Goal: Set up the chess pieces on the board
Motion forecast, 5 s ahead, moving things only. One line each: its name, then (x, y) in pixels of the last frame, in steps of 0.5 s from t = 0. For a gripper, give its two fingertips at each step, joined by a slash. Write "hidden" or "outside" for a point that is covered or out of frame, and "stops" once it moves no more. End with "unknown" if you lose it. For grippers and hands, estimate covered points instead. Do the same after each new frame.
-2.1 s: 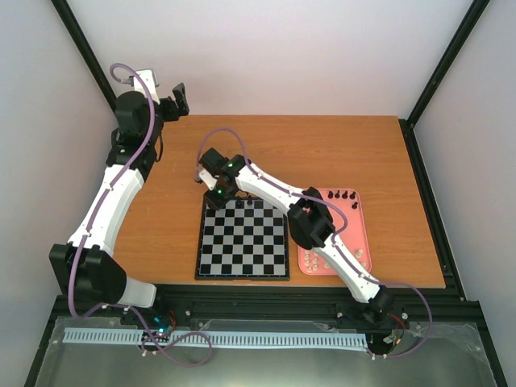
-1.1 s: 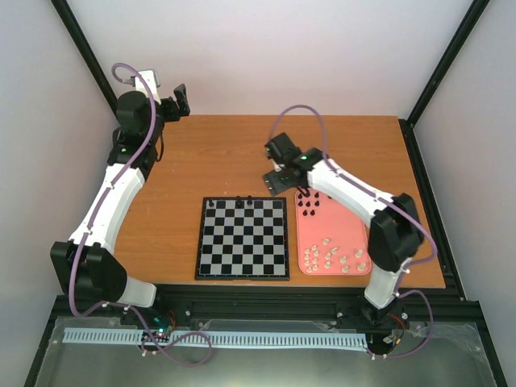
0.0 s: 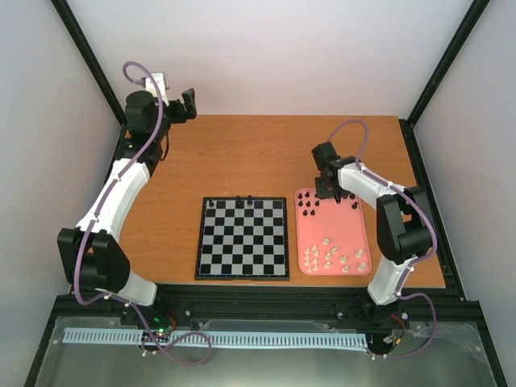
robot's right gripper: (325, 193)/(341, 191) (323, 191)/(336, 190) (324, 192)/(336, 191) (325, 192)/(334, 191) (327, 192)/(332, 192) (328, 189)/(332, 189) (293, 161)/(297, 160) (231, 176)/(234, 174) (219, 186)/(222, 184) (217, 196)/(219, 194) (218, 197)/(220, 194)

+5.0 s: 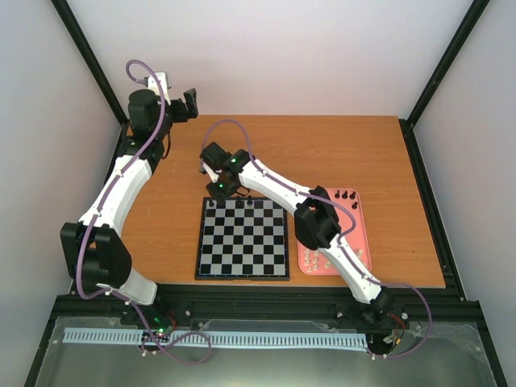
robot's right gripper: (217, 197)/(220, 194) (218, 199)/(221, 197) (218, 199)/(220, 197) (217, 199)/(220, 197) (216, 200)/(220, 197) (216, 201)/(220, 197) (216, 201)/(221, 198) (217, 202)/(221, 199) (217, 203)/(221, 199) (217, 202)/(224, 196) (218, 194)/(229, 186)

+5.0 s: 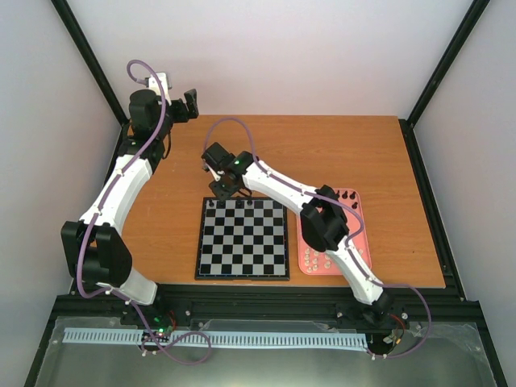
robot's right gripper: (218, 194)/(229, 186) (250, 189)/(263, 181) (314, 184)/(328, 182) (335, 190)/(348, 190) (345, 188)/(356, 189) (343, 190)/(354, 192) (342, 190)/(352, 191) (343, 191)/(351, 192) (344, 191)/(348, 192) (343, 170)/(347, 170) (266, 161)/(270, 160)

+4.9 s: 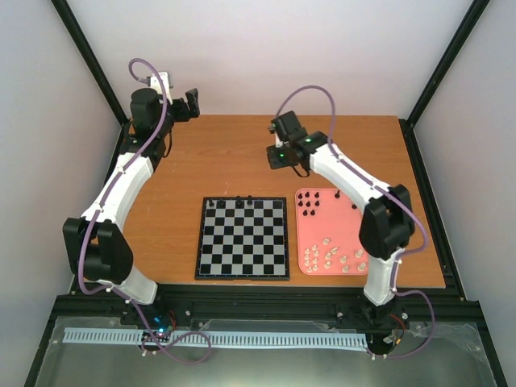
robot's right gripper: (275, 158)/(279, 157) (226, 179)/(229, 177) (224, 192)/(227, 190) (225, 195)/(228, 193) (227, 200)/(230, 198) (226, 200)/(229, 198) (226, 201)/(230, 199) (225, 203)/(231, 199) (225, 201)/(231, 197) (226, 196)/(233, 191) (245, 181)/(262, 171)

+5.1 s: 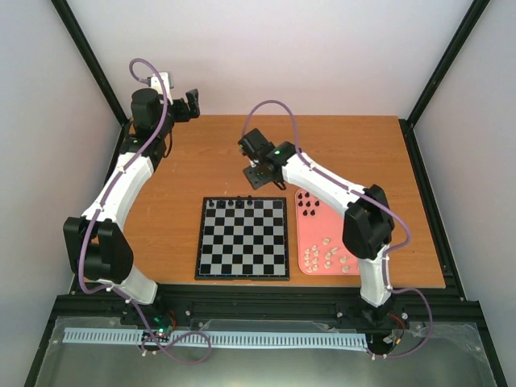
robot's right gripper: (251, 180)/(270, 169) (319, 177)/(341, 175) (344, 188)/(364, 190) (347, 190)/(363, 193) (347, 195)/(359, 197) (351, 195)/(355, 196) (352, 187)/(356, 188) (284, 169)/(288, 169) (260, 187)/(264, 186) (258, 197)/(261, 195) (256, 201)/(260, 200)

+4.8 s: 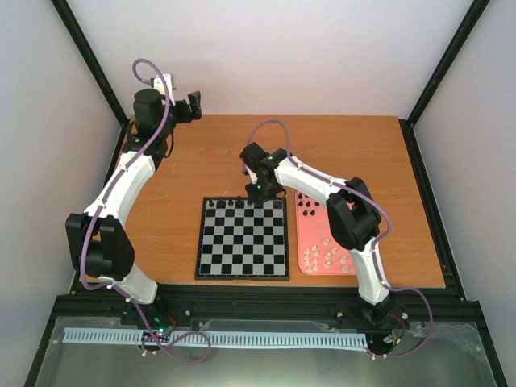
robot's right gripper: (257, 201)/(261, 199) (257, 203)/(260, 201) (257, 203)/(260, 201) (256, 202)/(260, 200) (256, 202)/(261, 199) (255, 204)/(265, 199) (255, 195)/(267, 189) (303, 183)/(319, 180) (329, 190)/(346, 190) (333, 192)/(348, 193) (335, 194)/(344, 195)

